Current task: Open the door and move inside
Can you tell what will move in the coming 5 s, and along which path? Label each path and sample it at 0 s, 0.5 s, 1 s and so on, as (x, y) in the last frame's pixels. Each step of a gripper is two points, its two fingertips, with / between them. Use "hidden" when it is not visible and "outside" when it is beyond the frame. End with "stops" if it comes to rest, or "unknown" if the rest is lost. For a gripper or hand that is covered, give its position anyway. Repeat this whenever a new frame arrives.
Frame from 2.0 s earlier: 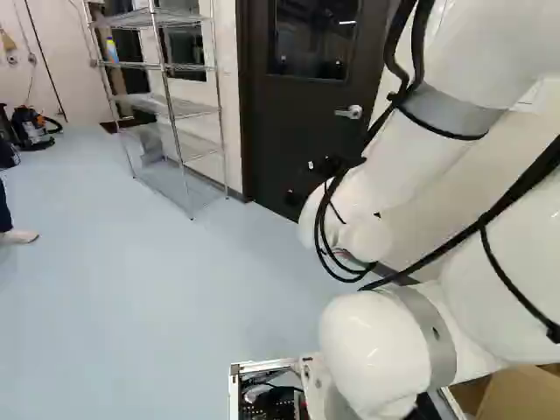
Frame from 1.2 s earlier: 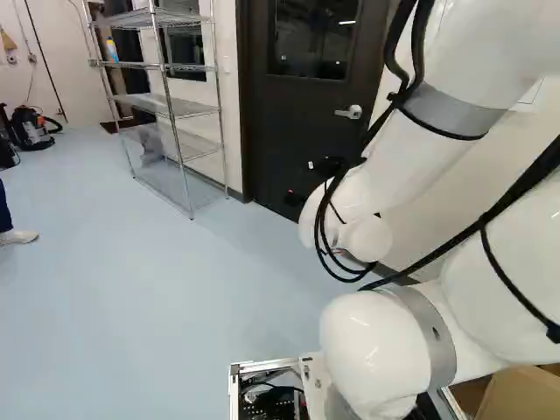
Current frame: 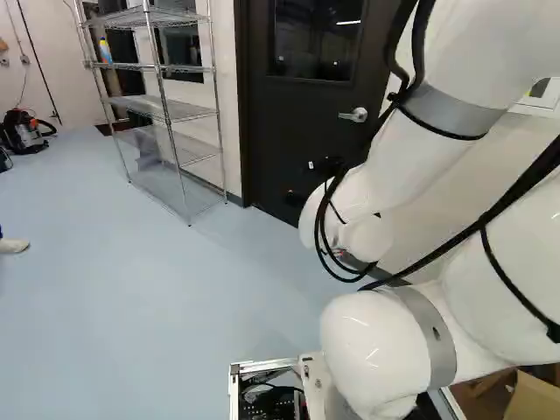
dark door with window and lever handle: (312, 104) (318, 108) (326, 113) (306, 115) (286, 118) (265, 120) (240, 124) (246, 127) (251, 129) stops
robot's right gripper: (290, 190)/(328, 188) (290, 190)/(328, 188) (290, 190)/(328, 188) (290, 190)/(328, 188) (290, 190)/(328, 188) (290, 190)/(328, 188) (290, 190)/(328, 188) (290, 190)/(328, 188) (290, 190)/(328, 188) (289, 184)/(326, 183) (288, 172)/(326, 170)

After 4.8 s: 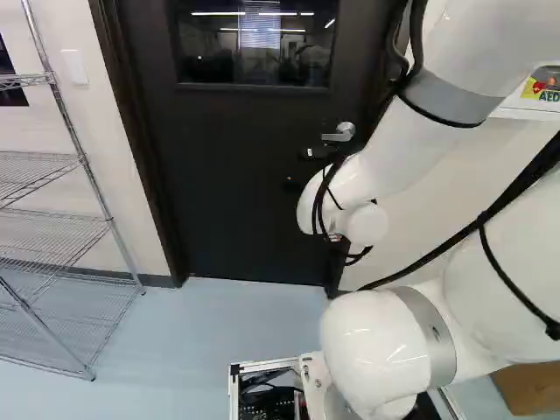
robot's right gripper: (289, 177)/(326, 176) (288, 163)/(325, 162) (287, 150)/(324, 149) (287, 138)/(324, 138) (288, 127)/(326, 127) (290, 115)/(327, 116) (291, 118)/(327, 119) (290, 127)/(324, 127) (285, 137)/(319, 137) (285, 146)/(318, 146) (284, 153)/(317, 152)

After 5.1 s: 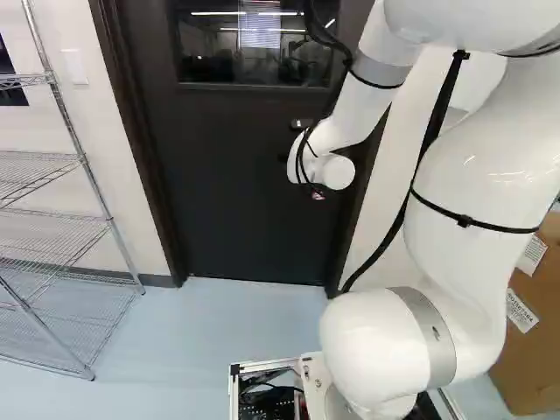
robot's right gripper: (284, 153)/(317, 153) (287, 151)/(321, 151) (287, 142)/(323, 142) (289, 132)/(325, 132) (293, 120)/(330, 121) (295, 114)/(331, 115) (296, 122)/(331, 123) (295, 132)/(330, 133) (295, 142)/(329, 142) (297, 151)/(330, 151) (298, 156)/(330, 156)

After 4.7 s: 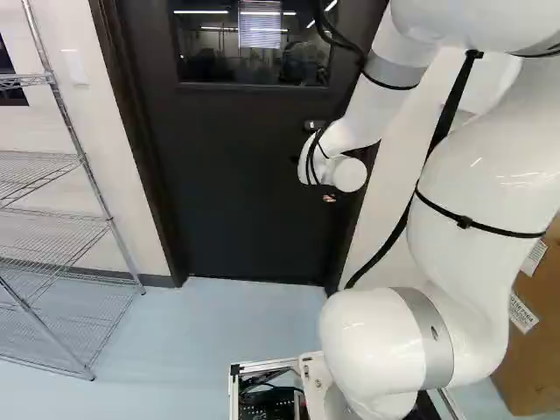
dark door with window and lever handle: (251, 128) (251, 128) (251, 128) (251, 127) (250, 125) (248, 122) (245, 119) (242, 117) (240, 115) stops
robot's right gripper: (297, 154)/(330, 155) (301, 155)/(333, 157) (311, 151)/(343, 157) (315, 147)/(345, 154) (315, 143)/(343, 150) (305, 140)/(332, 144) (287, 138)/(314, 139) (280, 136)/(306, 136) (275, 133)/(300, 133) (275, 135)/(300, 135) (276, 138)/(302, 138)

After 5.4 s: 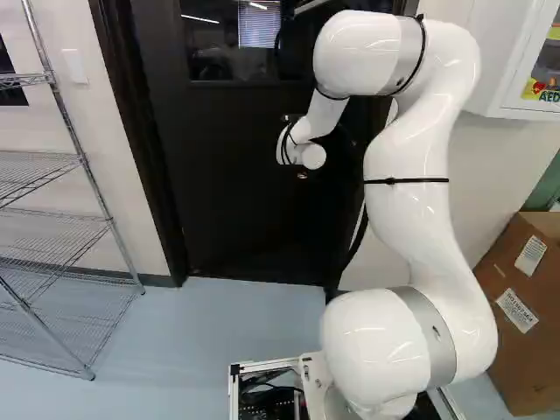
dark door with window and lever handle: (237, 115) (237, 115) (237, 115) (237, 115) (237, 115) (237, 115) (237, 115) (236, 115) (234, 115) (225, 117) (207, 121)
robot's right gripper: (277, 141)/(305, 141) (279, 144)/(307, 144) (280, 148)/(310, 148) (279, 153)/(311, 152) (274, 158)/(307, 156) (269, 164)/(304, 162) (274, 169)/(309, 166) stops

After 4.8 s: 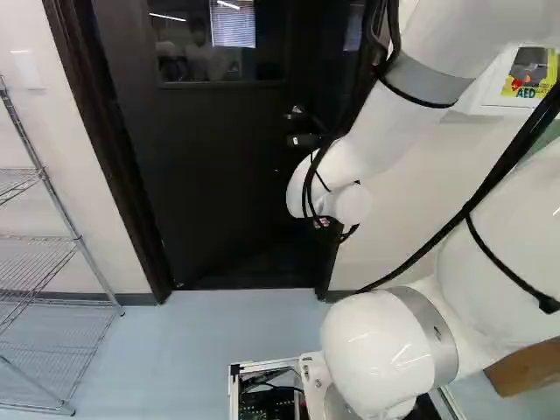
dark door with window and lever handle: (213, 120) (199, 123) (201, 126) (205, 130) (209, 135) (215, 140) (216, 142) (218, 145) (216, 145) (210, 143) (201, 139)
robot's right gripper: (275, 170)/(312, 167) (275, 170)/(312, 167) (275, 170)/(312, 167) (275, 170)/(312, 167) (275, 170)/(312, 167) (275, 170)/(312, 167) (274, 169)/(310, 167) (272, 166)/(308, 165) (261, 163)/(296, 161) (249, 160)/(282, 157) (236, 157)/(269, 154)

